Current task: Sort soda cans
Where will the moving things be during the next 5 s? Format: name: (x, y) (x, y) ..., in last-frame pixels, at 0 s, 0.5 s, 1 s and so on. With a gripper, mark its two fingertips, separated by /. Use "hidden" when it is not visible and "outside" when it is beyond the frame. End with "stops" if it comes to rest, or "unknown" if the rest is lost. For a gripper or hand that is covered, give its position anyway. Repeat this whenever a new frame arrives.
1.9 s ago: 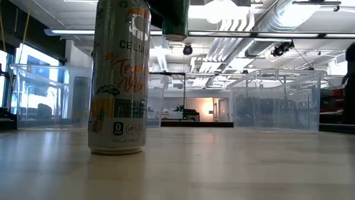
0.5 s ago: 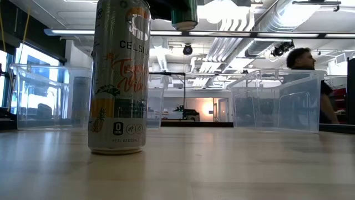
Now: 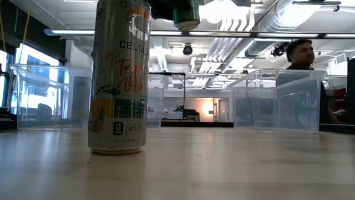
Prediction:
green Sprite can: (186, 7) (189, 6) (208, 32) (228, 58) (238, 81) (207, 90) (198, 96) (208, 106) (211, 112) (211, 116) (219, 118)
clear plastic bin: (276, 101) (276, 101) (272, 100) (268, 99) (259, 99) (221, 100) (206, 100) (204, 100) (205, 100) (206, 99) (214, 98)
robot's left gripper: (186, 15)/(190, 6) (175, 21)/(180, 10) (154, 21)/(161, 10) (142, 23)/(152, 5) (137, 25)/(147, 9) (129, 22)/(139, 6) (129, 21)/(139, 5) (129, 21)/(139, 5) (129, 22)/(138, 6) (127, 24)/(137, 9) (127, 25)/(137, 9)
robot's right gripper: outside outside (225, 15)/(226, 23) (244, 45)/(253, 47) (226, 71)/(238, 74) (197, 79)/(209, 83) (189, 90)/(201, 92) (190, 93)/(206, 95) (188, 88)/(202, 91) (192, 92)/(202, 98) (214, 130)/(225, 127)

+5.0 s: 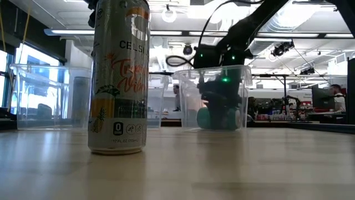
green Sprite can: (219, 118) (213, 88) (200, 31) (193, 26) (186, 21) (179, 16) (163, 1) hidden hidden hidden (224, 38)
robot's left gripper: (127, 25)/(137, 9) (127, 24)/(137, 9) (152, 15)/(160, 5) (179, 10)/(184, 8) outside (176, 6)/(179, 2) outside outside outside outside (149, 16)/outside
robot's right gripper: (214, 130)/(225, 127) (209, 97)/(214, 94) (194, 38)/(197, 40) (185, 20)/(188, 24) (182, 13)/(183, 20) (186, 12)/(190, 19) outside outside outside outside (218, 28)/(225, 34)

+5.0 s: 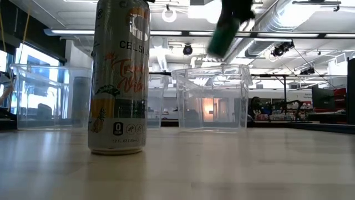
green Sprite can: (224, 38) (210, 62) (196, 86) (193, 98) (198, 101) (198, 104) (198, 107) stops
clear plastic bin: (212, 98) (208, 99) (204, 101) stops
robot's left gripper: (149, 16)/outside (153, 27)/(160, 4) (151, 24)/(159, 0) (150, 25)/(159, 1) (150, 25)/(159, 1) (150, 25)/(159, 1) (150, 25)/(159, 2) (150, 25)/(159, 2) (145, 26)/(154, 5) (147, 29)/(152, 5) (154, 25)/outside
robot's right gripper: (218, 28)/(225, 34) (211, 84)/(217, 83) (191, 92)/(197, 90) (196, 96)/(203, 96) (191, 91)/(200, 93) (192, 103)/(200, 103) (190, 105)/(202, 105) (189, 96)/(200, 97) (194, 58)/(202, 62) (227, 1)/(235, 19) outside

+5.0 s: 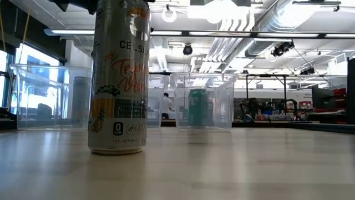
green Sprite can: hidden hidden hidden hidden (226, 9) (220, 60) (215, 88) (211, 103) (212, 107) stops
robot's left gripper: (154, 25)/outside (153, 27)/outside (153, 29)/outside (153, 31)/(157, 3) outside outside outside outside outside (124, 4)/outside (125, 1)/outside
robot's right gripper: outside outside outside outside (221, 3)/(230, 12) (213, 68)/(220, 70) (212, 93)/(217, 95) (206, 97)/(214, 99) (213, 92)/(220, 94) (199, 39)/(208, 48) (296, 11)/(293, 34)

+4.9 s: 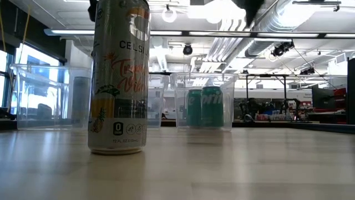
white and blue can: hidden hidden hidden hidden hidden hidden hidden (150, 45) (154, 37) (169, 31) (168, 29)
robot's left gripper: (124, 2)/outside outside outside (125, 0)/outside outside outside outside outside (128, 5)/outside (156, 20)/(154, 11) (159, 34)/(157, 25)
robot's right gripper: (247, 11)/(252, 32) outside outside outside outside outside/(245, 14) (163, 2)/(170, 18) (147, 56)/(158, 66) (153, 19)/(160, 32) (167, 27)/(171, 37) (166, 26)/(168, 35)

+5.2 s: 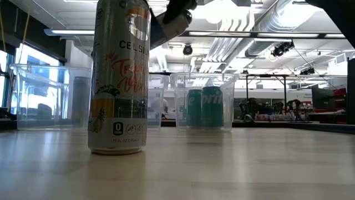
white and blue can: (168, 28) (161, 29) (156, 29) (159, 33) (157, 38) (159, 26) (156, 7) (151, 2) (146, 1) (144, 2) hidden
robot's left gripper: (161, 32)/(158, 24) (158, 32)/(155, 26) (147, 27)/(145, 23) (148, 39)/(148, 38) (141, 37)/(141, 36) (132, 7)/(134, 0) outside outside outside (145, 7)/outside (139, 32)/(144, 22)
robot's right gripper: (164, 24)/(166, 33) (161, 22)/(163, 32) (153, 20)/(157, 29) (152, 30)/(157, 36) (149, 33)/(155, 38) (155, 19)/(159, 26) outside/(155, 6) outside outside outside outside/(145, 0)

